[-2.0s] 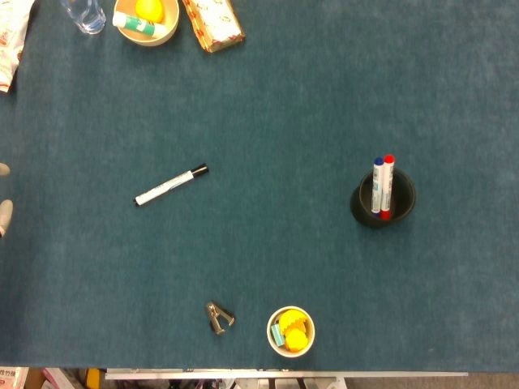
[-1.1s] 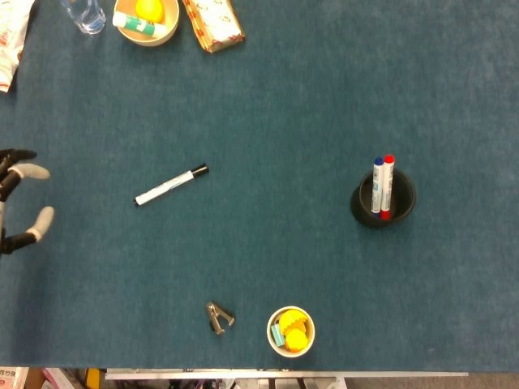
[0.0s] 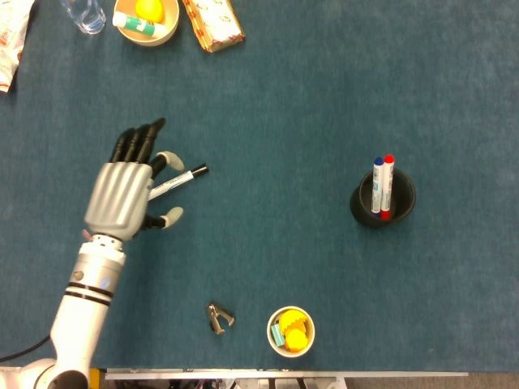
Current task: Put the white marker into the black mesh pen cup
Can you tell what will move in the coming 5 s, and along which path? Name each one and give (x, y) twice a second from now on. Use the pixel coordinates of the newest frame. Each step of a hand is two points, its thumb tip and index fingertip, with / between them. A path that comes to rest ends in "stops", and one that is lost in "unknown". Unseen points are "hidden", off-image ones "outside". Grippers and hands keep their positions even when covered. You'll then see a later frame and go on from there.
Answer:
left robot hand: (180, 210)/(181, 168) (209, 215)/(213, 174) (200, 203)/(202, 165) (208, 199)/(208, 167) (204, 188)/(204, 156) (198, 187)/(197, 155) (194, 185)/(193, 155) (192, 184)/(190, 157) (190, 183)/(187, 161) (190, 184)/(185, 166) (186, 181)/(184, 168)

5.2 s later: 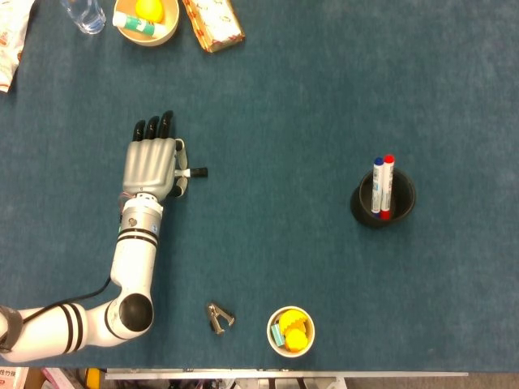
white marker with black cap: (167, 174) (170, 173) (173, 167) (159, 160) (136, 155) (129, 156) (125, 160) (122, 161) (124, 161) (129, 160) (189, 168)
black mesh pen cup: (383, 198) (383, 198) (383, 198) (383, 198) (383, 198) (380, 197) (375, 196) (371, 196) (371, 196) (375, 195) (366, 192)
white marker with blue cap: (377, 187) (377, 187) (377, 187) (377, 187) (377, 187) (375, 186) (370, 184) (366, 184) (366, 184) (369, 182) (358, 180)
white marker with red cap: (387, 186) (387, 186) (387, 186) (387, 186) (387, 186) (385, 186) (380, 185) (376, 186) (375, 185) (379, 184) (368, 182)
left robot hand: (184, 178)/(183, 169) (188, 177)/(187, 167) (189, 172)/(187, 161) (174, 166)/(171, 153) (151, 160)/(147, 147) (144, 162)/(139, 150) (140, 165)/(135, 153) (137, 166)/(132, 154) (139, 166)/(134, 154) (144, 165)/(139, 153) (200, 175)/(198, 162)
right robot hand: outside outside outside outside (440, 219)/(443, 151) (404, 218)/(407, 151) (380, 222)/(383, 155) (368, 224)/(372, 157) (364, 223)/(370, 156) (367, 221)/(379, 156) (358, 219)/(367, 153)

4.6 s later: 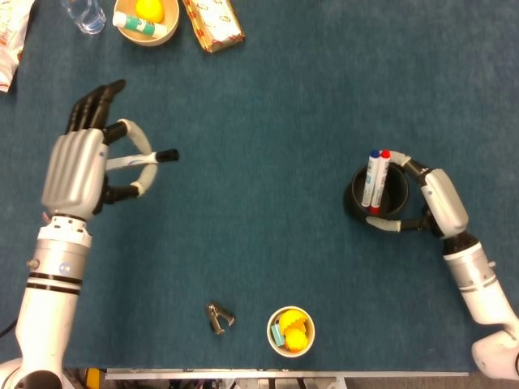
white marker with black cap: (138, 160) (202, 170) (247, 187) (274, 199) (297, 210) (304, 214) (307, 219) (309, 220) (308, 221) (300, 205) (317, 198)
black mesh pen cup: (376, 193) (363, 192) (343, 199) (324, 203) (307, 208) (296, 213) (291, 214) (289, 215) (289, 215) (292, 214) (309, 207)
white marker with blue cap: (371, 180) (355, 180) (335, 187) (315, 194) (297, 200) (286, 206) (281, 207) (279, 207) (279, 207) (280, 207) (299, 201)
white marker with red cap: (379, 182) (366, 182) (345, 188) (325, 194) (307, 200) (295, 205) (291, 206) (289, 206) (289, 207) (289, 205) (308, 197)
left robot hand: (152, 165)/(148, 153) (212, 177)/(210, 164) (256, 194)/(254, 179) (282, 208)/(280, 192) (305, 219)/(303, 203) (310, 222)/(308, 206) (314, 226)/(312, 210) (316, 228)/(315, 212) (315, 229)/(313, 213) (311, 223)/(314, 209) (296, 214)/(300, 200)
right robot hand: (368, 219)/(380, 154) (356, 219)/(363, 152) (337, 226)/(341, 160) (320, 232)/(319, 165) (305, 238)/(300, 170) (295, 244)/(293, 175) (291, 246)/(289, 177) (289, 247)/(288, 178) (289, 247)/(288, 178) (290, 246)/(289, 178) (307, 238)/(302, 171)

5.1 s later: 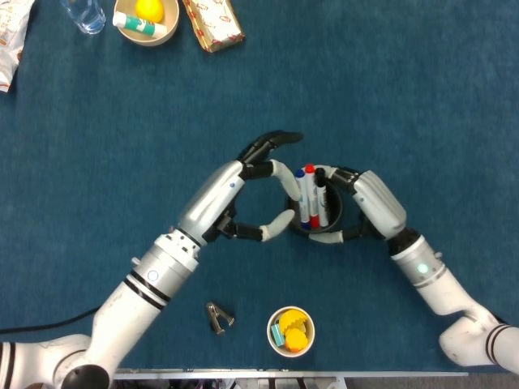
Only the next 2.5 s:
black mesh pen cup: (314, 206) (324, 205) stops
white marker with blue cap: (303, 199) (313, 199) stops
left robot hand: (292, 212)/(297, 198) (253, 187)/(257, 173) (237, 184)/(241, 169) (197, 172)/(201, 158) (124, 169)/(130, 151) (72, 182)/(78, 162)
right robot hand: (311, 236)/(306, 169) (322, 234)/(321, 169) (355, 222)/(356, 148) (408, 205)/(406, 132) outside outside

